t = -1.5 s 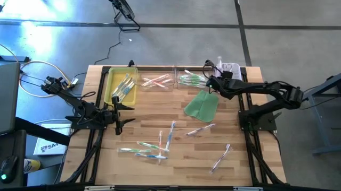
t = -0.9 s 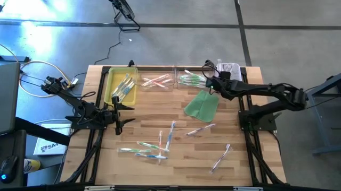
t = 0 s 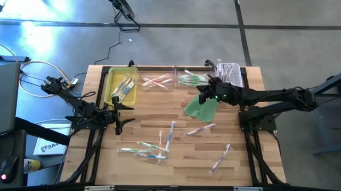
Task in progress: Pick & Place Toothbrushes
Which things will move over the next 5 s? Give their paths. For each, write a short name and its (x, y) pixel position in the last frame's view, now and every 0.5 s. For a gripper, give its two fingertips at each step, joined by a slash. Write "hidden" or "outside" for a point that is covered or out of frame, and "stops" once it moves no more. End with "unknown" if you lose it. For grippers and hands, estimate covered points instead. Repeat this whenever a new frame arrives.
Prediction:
robot's right gripper: (197, 86)/(197, 86) (191, 95)/(191, 95) (190, 101)/(190, 101) (190, 101)/(190, 101) (190, 101)/(190, 101) (191, 111)/(191, 111) (196, 120)/(196, 119) (209, 134)/(209, 133) (215, 143)/(215, 143) (222, 152)/(222, 147) (226, 157)/(225, 151)

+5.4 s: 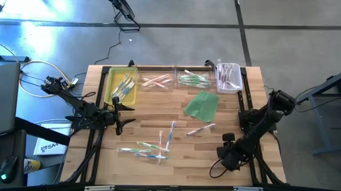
wrapped dark purple toothbrush: hidden (220, 154) (222, 152) (217, 148) (209, 138) (203, 109) (211, 78) (222, 68) (226, 70) (227, 73) (228, 76)
robot's right gripper: (226, 155)/(225, 150) (224, 153)/(224, 151) (224, 152)/(224, 152) (222, 153)/(222, 153) (209, 139)/(209, 139) (205, 112)/(205, 112) (212, 85)/(212, 85) (223, 73)/(224, 73) (224, 76)/(224, 76) stops

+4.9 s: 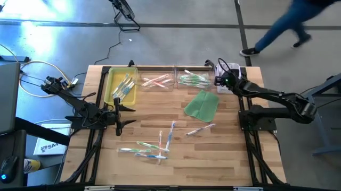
robot's right gripper: (224, 77)/(227, 77) (211, 80)/(213, 79) (203, 94)/(203, 93) (197, 106)/(197, 106) (198, 109)/(198, 109) (203, 114)/(203, 114) (202, 115)/(202, 115) (203, 116)/(203, 116) (207, 122)/(207, 118) (211, 127)/(210, 123) (211, 128)/(211, 124)

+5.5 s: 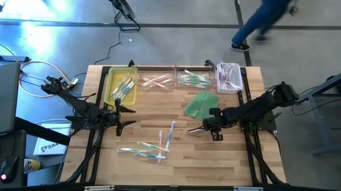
wrapped purple and white toothbrush: (204, 129) (206, 117) (209, 104) (215, 79) (221, 72) (226, 71) (224, 72) (222, 74) stops
robot's right gripper: (211, 127)/(211, 126) (209, 128)/(209, 128) (207, 106)/(207, 106) (215, 84)/(216, 84) (220, 81)/(220, 81) (227, 78)/(227, 78) (226, 79)/(226, 79) (225, 81)/(225, 81) stops

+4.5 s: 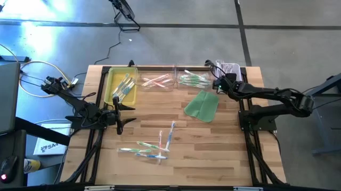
robot's left gripper: (136, 110)/(137, 118) (136, 110)/(137, 118) (136, 110)/(137, 118) (136, 110)/(137, 118) (136, 110)/(137, 118) (136, 110)/(137, 118) (136, 110)/(137, 118) (136, 111)/(137, 120) (142, 122)/(141, 128) (149, 128)/(148, 133) (150, 130)/(149, 135)
robot's right gripper: (224, 81)/(226, 81) (222, 80)/(225, 80) (222, 79)/(224, 79) (219, 80)/(222, 80) (218, 82)/(220, 82) (205, 91)/(207, 90) (200, 98)/(201, 96) (193, 117)/(193, 115) (190, 124)/(190, 121) stops

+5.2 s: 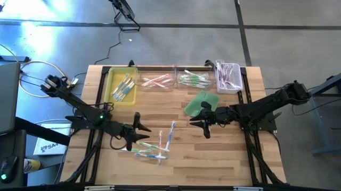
wrapped green toothbrush: (153, 146) (153, 146) (153, 146) (153, 146) (153, 146) (155, 145) (156, 144) (160, 141) (163, 138) stops
robot's left gripper: (152, 132)/(150, 137) (156, 144)/(154, 148) (155, 142)/(152, 148) (157, 146)/(154, 152) (158, 144)/(155, 150) (157, 146)/(156, 147) (158, 144)/(158, 144) (161, 135)/(161, 135) (158, 129)/(158, 129) (155, 131)/(154, 133) (157, 131)/(154, 136)

